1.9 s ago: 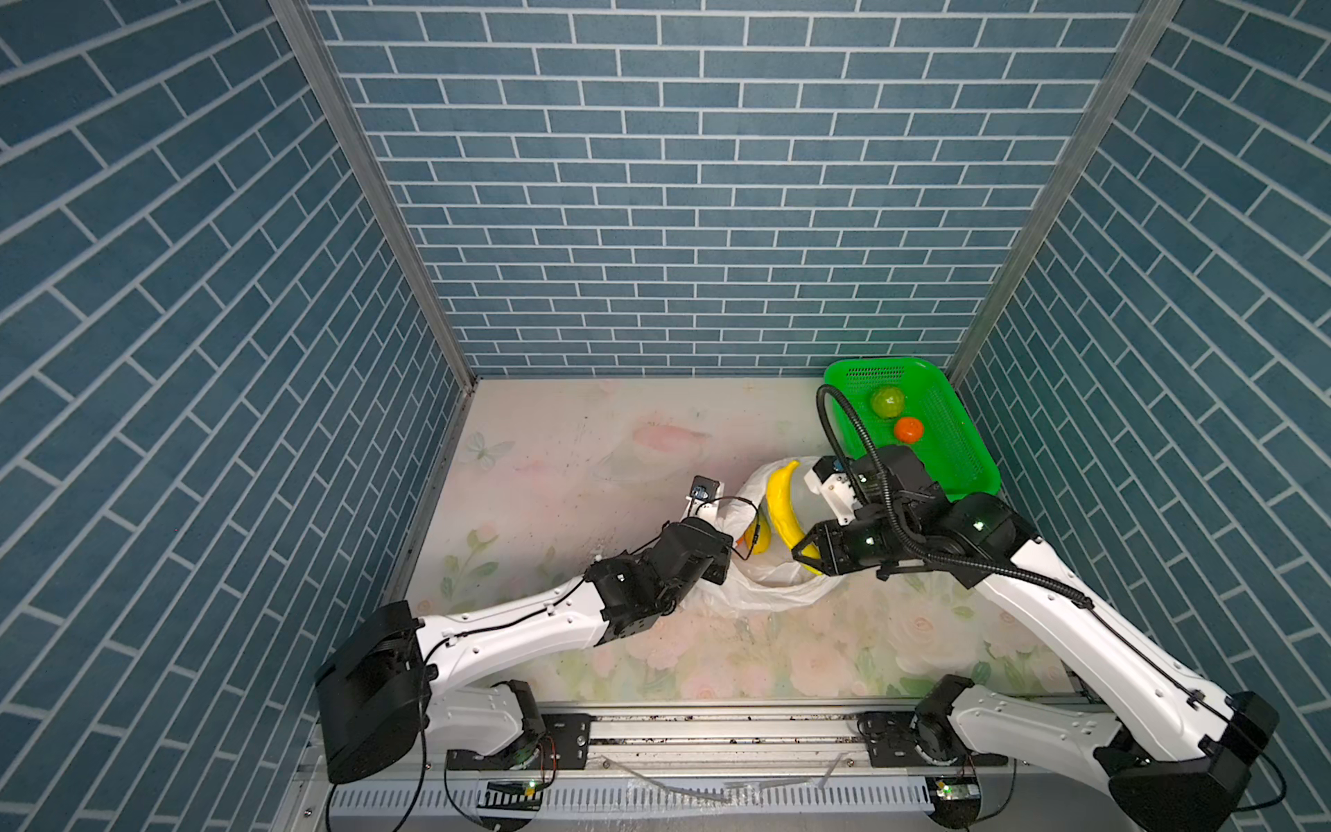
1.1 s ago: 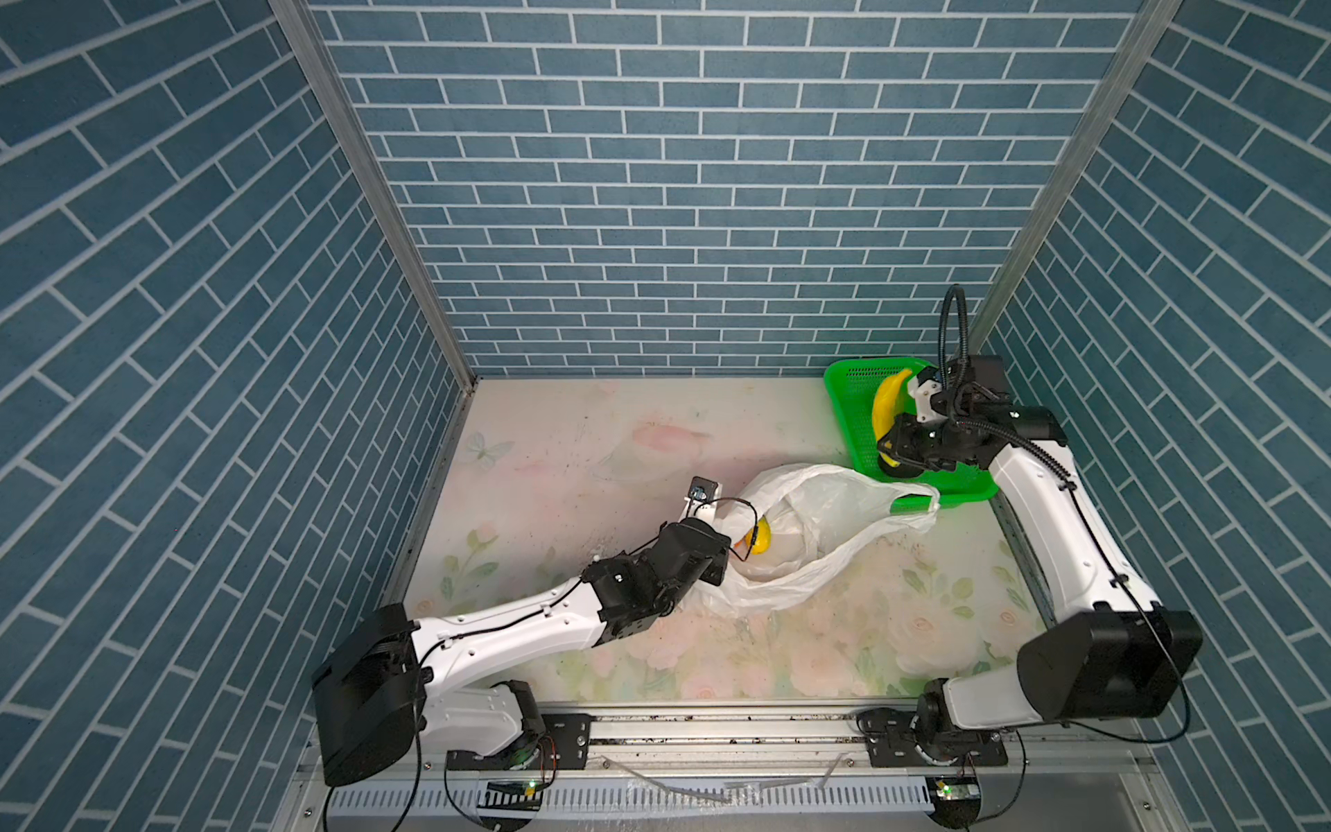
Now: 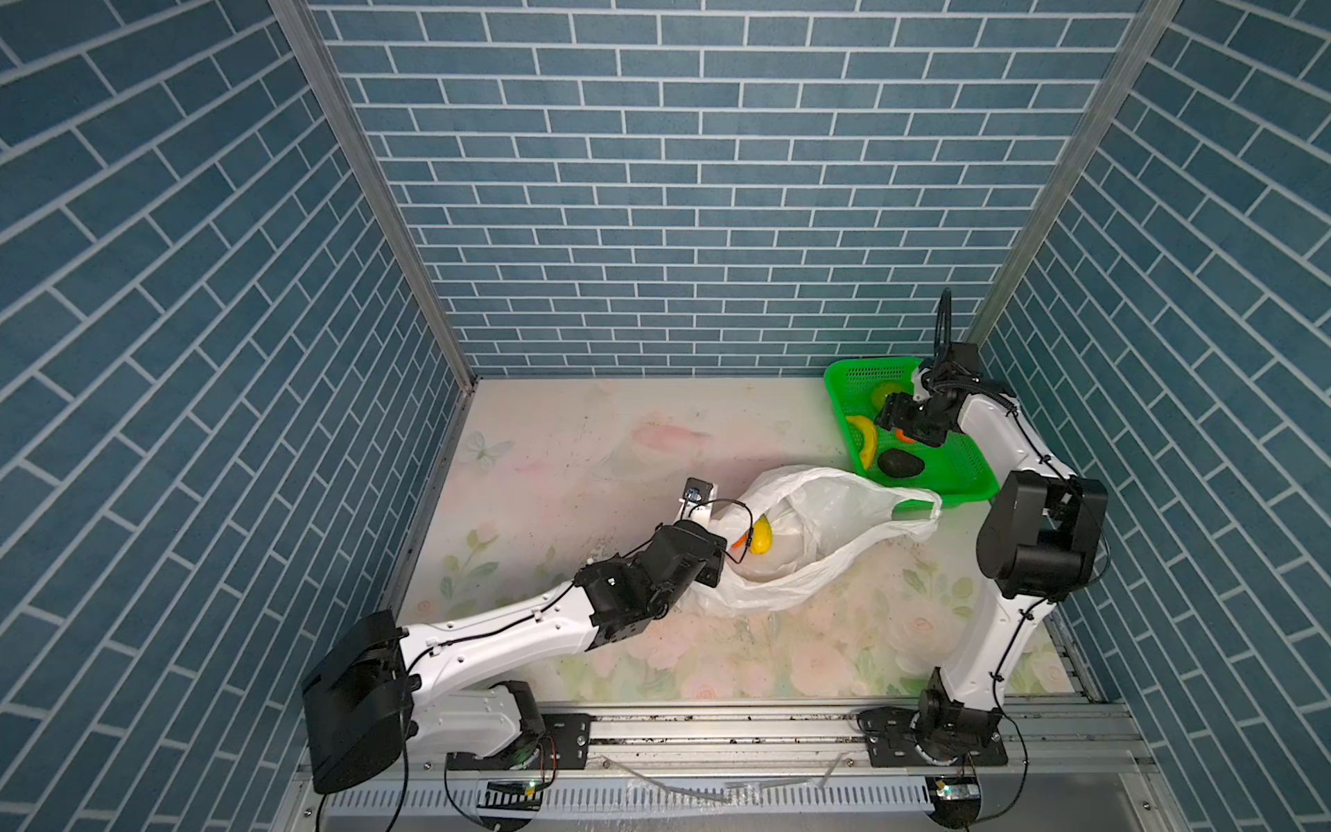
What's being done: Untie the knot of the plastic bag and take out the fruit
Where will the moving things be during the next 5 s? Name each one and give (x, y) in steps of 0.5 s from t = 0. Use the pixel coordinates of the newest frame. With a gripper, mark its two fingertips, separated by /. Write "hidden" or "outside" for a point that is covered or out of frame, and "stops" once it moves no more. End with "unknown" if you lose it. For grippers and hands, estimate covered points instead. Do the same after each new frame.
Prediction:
robot's right gripper: (875, 420)/(905, 431) (883, 399)/(918, 409) (802, 488)/(836, 483) (784, 551)/(817, 541) (782, 578)/(813, 567) (763, 567)/(795, 556) (745, 548)/(779, 545) (748, 532)/(778, 533) (741, 533)/(767, 534) (751, 538)/(770, 538) (771, 573)/(789, 568)

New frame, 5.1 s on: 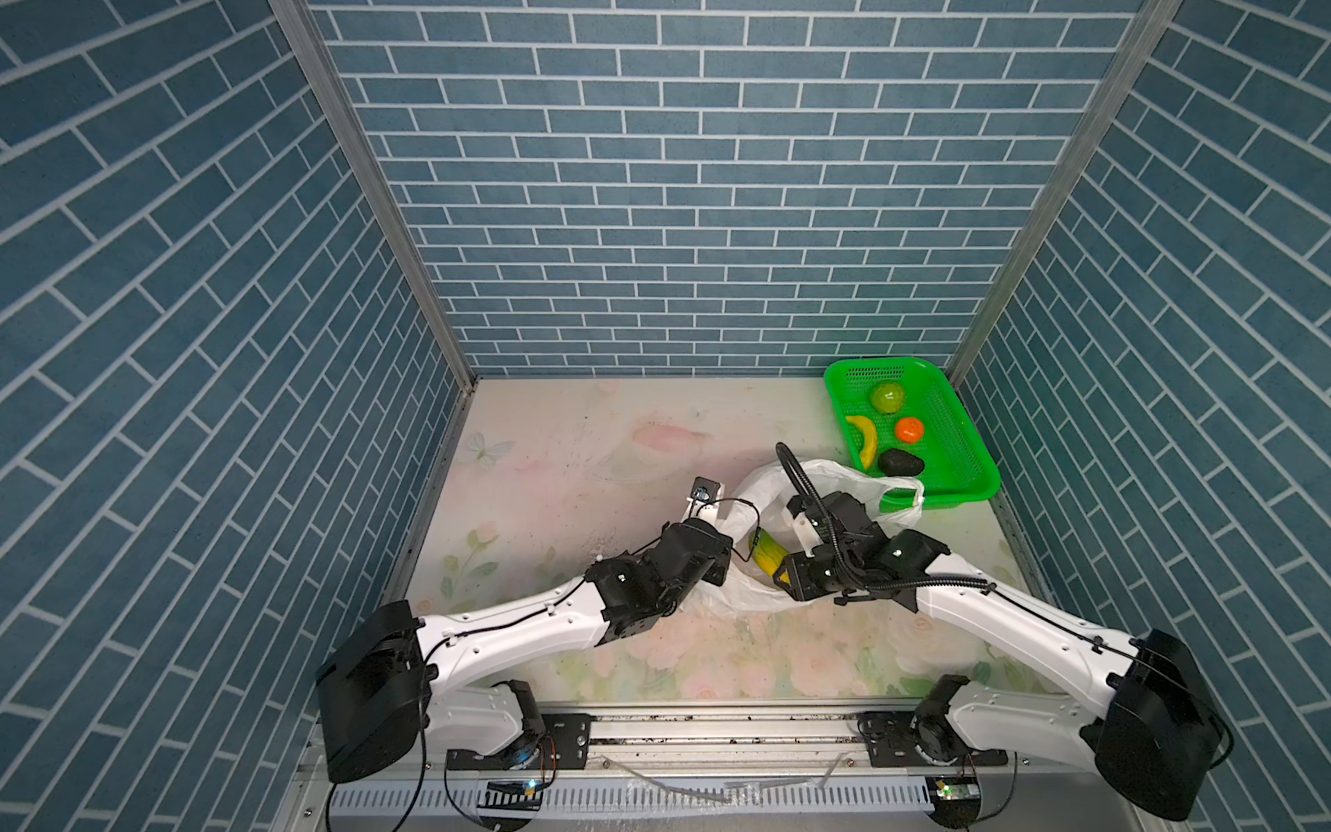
white plastic bag: (801, 532) (794, 537) (803, 537) (805, 538) (807, 540) (808, 543) (811, 547) (809, 547) (810, 547) (815, 547) (815, 557)
yellow-green mango: (772, 557) (794, 514) (882, 422) (899, 408) (893, 420) (896, 434) (896, 437) hidden (896, 437) stops
robot's left gripper: (720, 526)/(720, 526) (720, 525)/(720, 525) (719, 526)/(720, 526) (720, 526)/(720, 526) (715, 530)/(715, 530) (717, 538)/(717, 538) (724, 542)/(724, 542) (727, 542)/(727, 542) (729, 541)/(729, 541) (735, 530)/(735, 530) (748, 534)/(748, 534)
robot's right gripper: (775, 580)/(793, 575) (796, 538)/(816, 532) (877, 447)/(901, 449) (897, 429)/(917, 435) (878, 420)/(903, 429) (875, 427)/(907, 438) (883, 411)/(919, 422) (812, 513)/(845, 509) (774, 565)/(806, 553) (785, 576)/(816, 565) (779, 603)/(813, 595)

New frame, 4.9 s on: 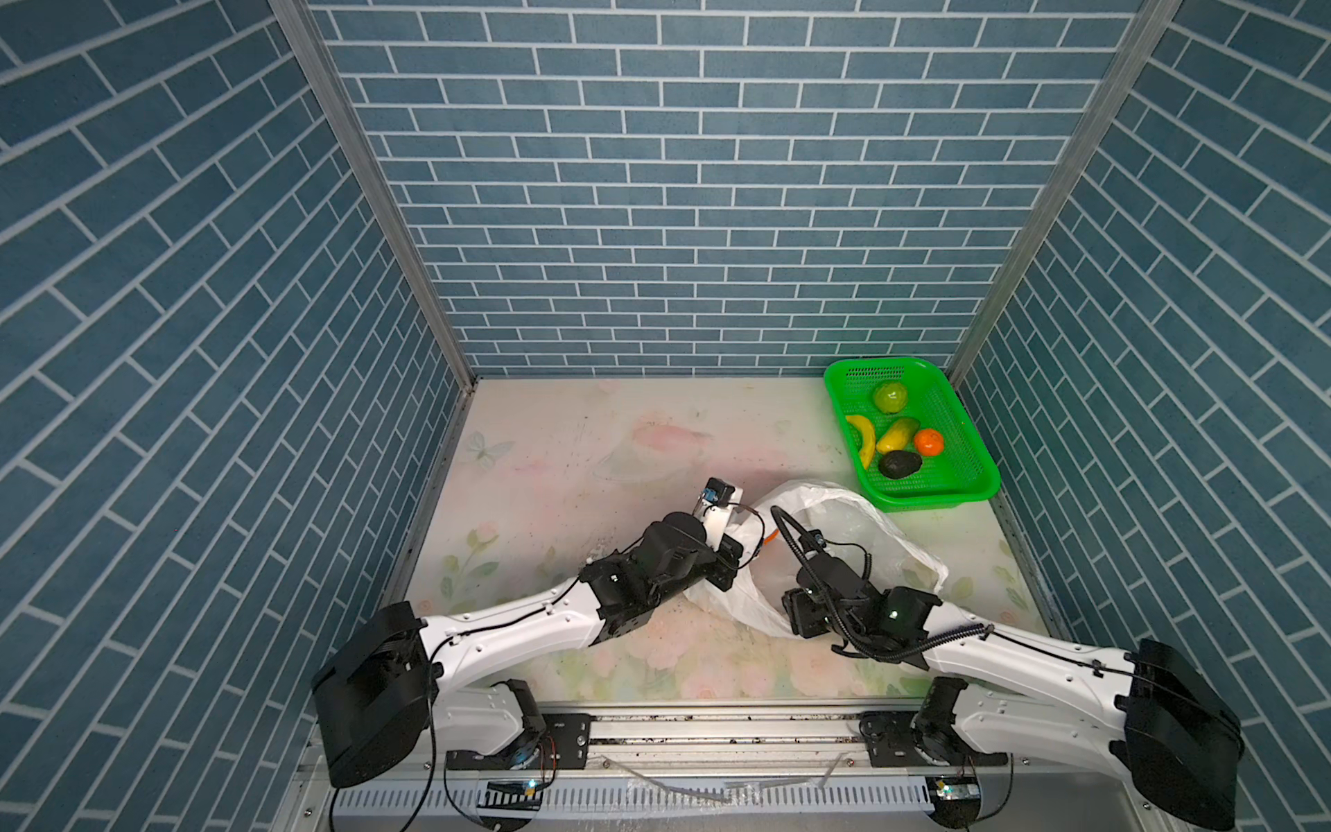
white plastic bag: (815, 557) (813, 555) (813, 553) (808, 551) (806, 549) (809, 549) (797, 539) (797, 536) (802, 547) (803, 565) (798, 567)
large orange: (765, 537) (767, 537) hidden hidden hidden (786, 528) hidden hidden (776, 539) (782, 550) (774, 565)
robot's right gripper: (784, 601)/(816, 593) (746, 561)/(787, 562) (753, 530)/(796, 546) (767, 527)/(796, 541) (764, 525)/(786, 534) (759, 540)/(790, 548) (755, 516)/(791, 527) (760, 510)/(783, 517) (755, 537)/(779, 541) (766, 557)/(790, 560) (761, 587)/(786, 589)

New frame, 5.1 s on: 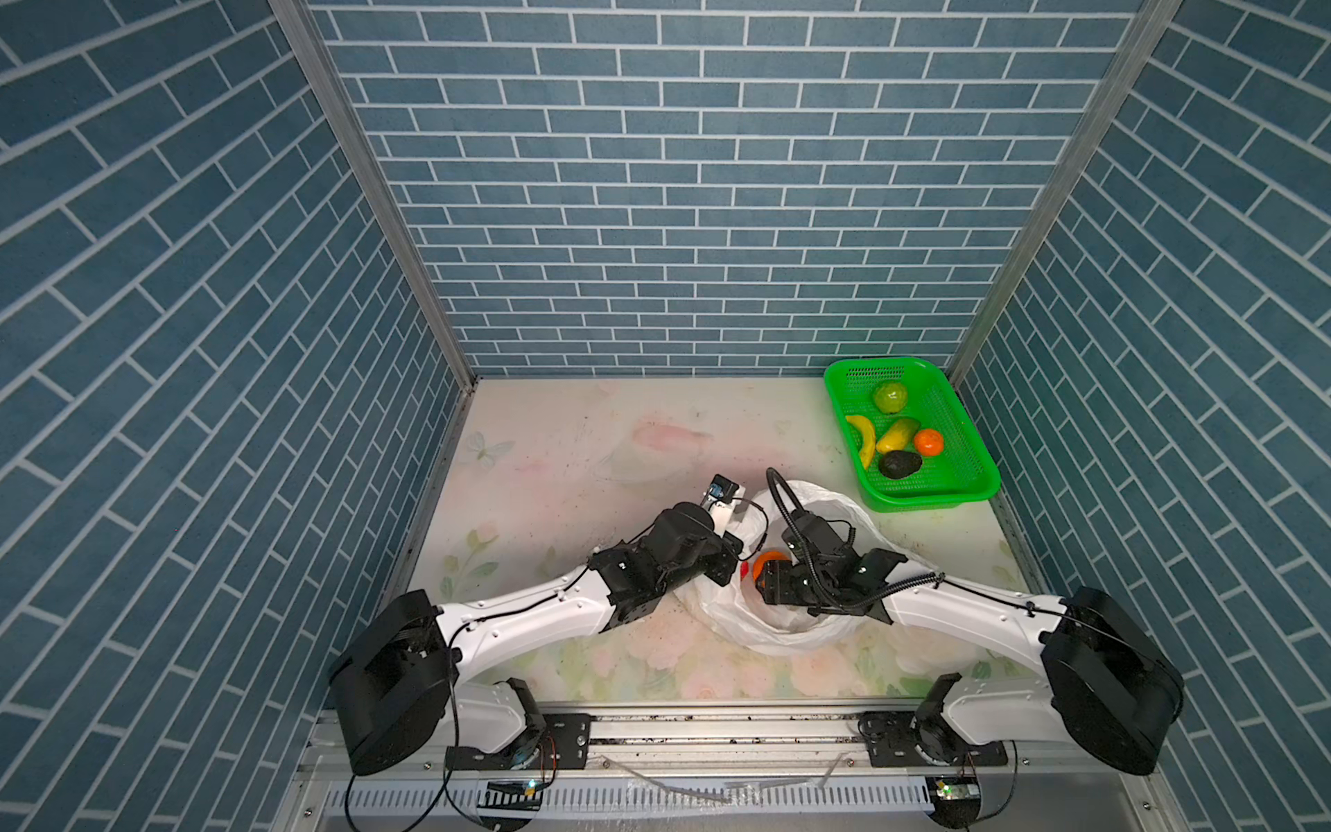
large orange: (769, 568) (769, 572) (763, 560) (759, 576) (797, 521) (873, 450) (891, 436) (879, 426) (857, 416) stops
robot's right gripper: (757, 584)/(791, 586) (751, 561)/(790, 566) (753, 557)/(781, 561) (753, 581)/(782, 582) (773, 535)/(802, 536) (871, 443)/(898, 458) (882, 432)/(904, 448) (874, 412)/(903, 432) (881, 404)/(911, 424) (856, 447)/(891, 462) (812, 503)/(849, 505)

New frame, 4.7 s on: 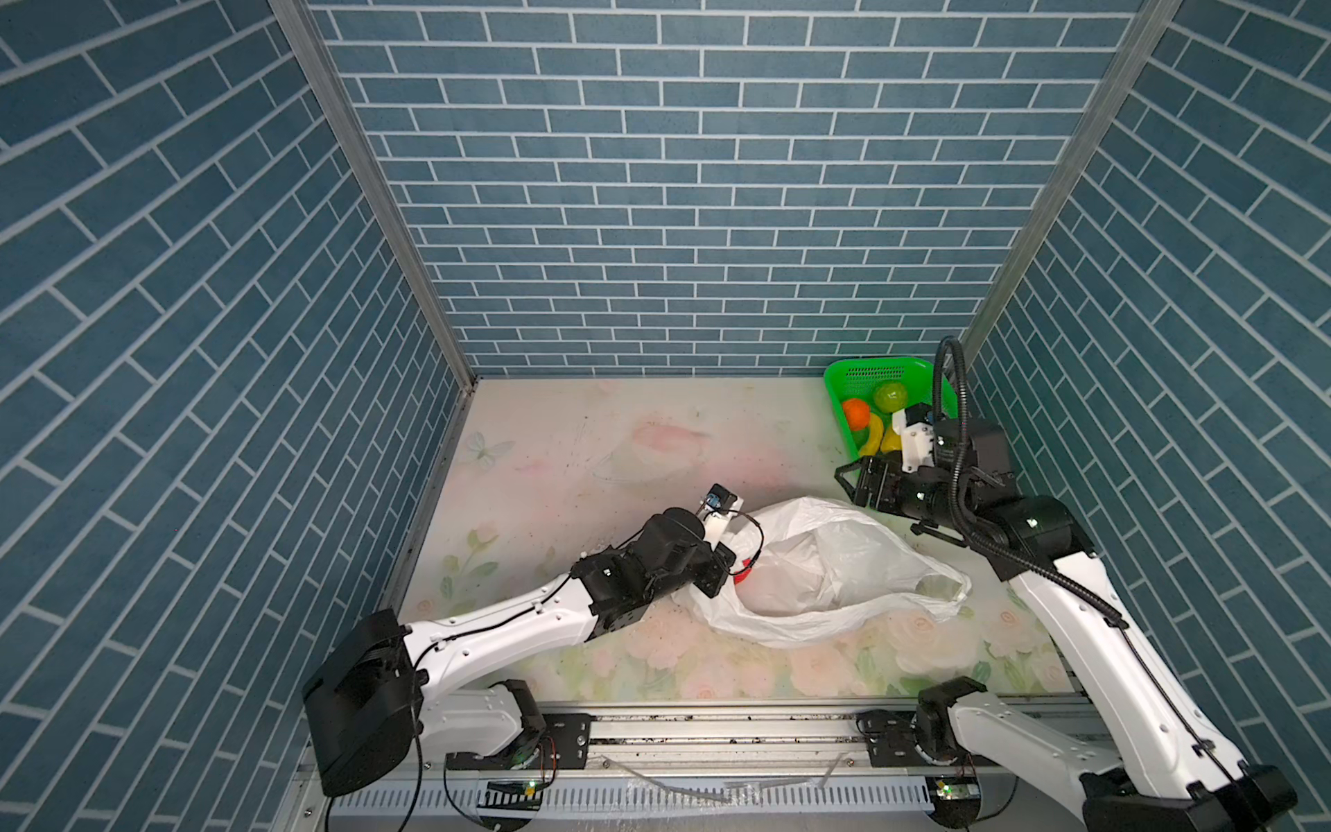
red apple: (738, 568) (738, 568) (738, 568) (745, 568) (757, 566) (765, 563) hidden hidden (788, 551) (781, 566) (785, 569)
robot's left gripper: (736, 542)/(736, 542) (737, 541)/(737, 541) (736, 541)/(736, 541) (733, 534)/(733, 534) (741, 529)/(741, 529) (751, 529)/(751, 529) (755, 531)/(755, 531) (754, 538)/(754, 538) (744, 546)/(744, 546) (762, 529)/(762, 529) (756, 527)/(756, 527)
robot's right gripper: (838, 472)/(875, 482) (783, 535)/(821, 528) (759, 570)/(796, 558) (767, 591)/(801, 578) (770, 601)/(807, 591) (747, 573)/(791, 573) (745, 564)/(789, 573) (746, 553)/(774, 561) (767, 542)/(795, 551) (769, 563)/(798, 571) (764, 566)/(793, 570)

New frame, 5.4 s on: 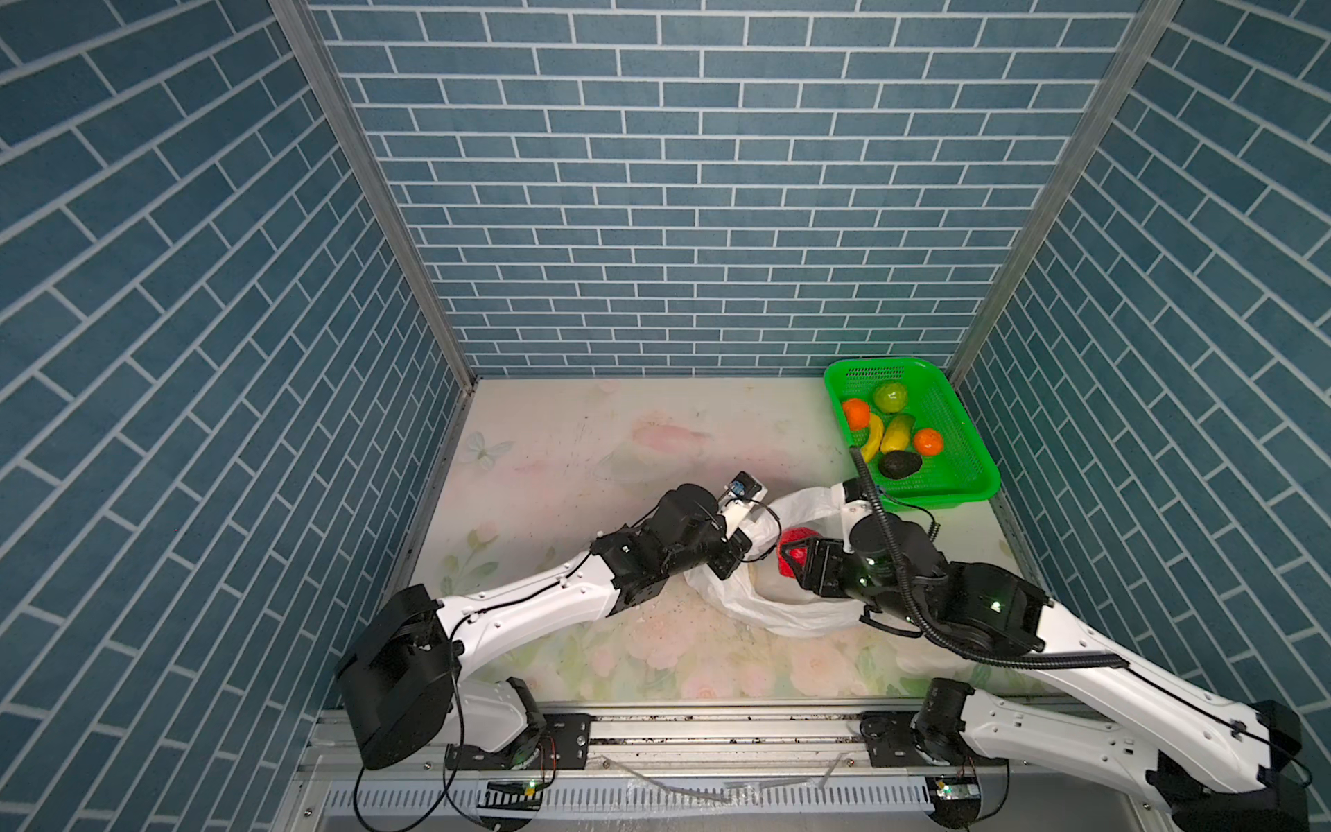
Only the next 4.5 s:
red apple: (799, 553) (878, 476) (915, 435) (932, 458) (932, 483) (934, 483) hidden hidden (936, 483) (936, 483)
robot's right gripper: (783, 549)/(813, 551) (861, 468)/(891, 479) (908, 421)/(933, 439) (921, 445)/(942, 465) (923, 437)/(954, 464) (925, 419)/(957, 445) (861, 460)/(895, 477) (797, 524)/(834, 528) (778, 590)/(815, 580) (782, 611)/(817, 599)

